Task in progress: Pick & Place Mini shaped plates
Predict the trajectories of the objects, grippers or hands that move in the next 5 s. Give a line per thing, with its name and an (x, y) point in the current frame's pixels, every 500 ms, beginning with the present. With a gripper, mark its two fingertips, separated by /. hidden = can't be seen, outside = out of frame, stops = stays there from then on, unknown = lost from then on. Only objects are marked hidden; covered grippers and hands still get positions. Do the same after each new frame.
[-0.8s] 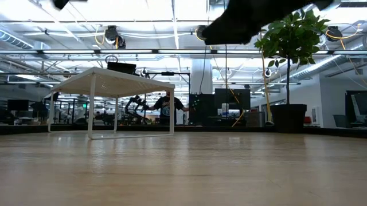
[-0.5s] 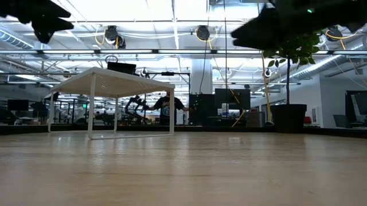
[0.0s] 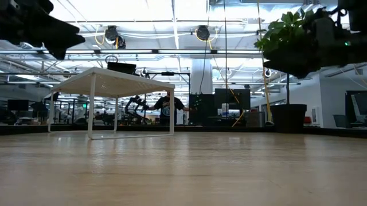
robot's left gripper: (86, 37)/(79, 28) (84, 29)/(76, 20) (84, 33)/(76, 24) stops
robot's right gripper: (264, 59)/(264, 66) (290, 65)/(282, 71) (297, 59)/(296, 59) (298, 62)/(297, 65) stops

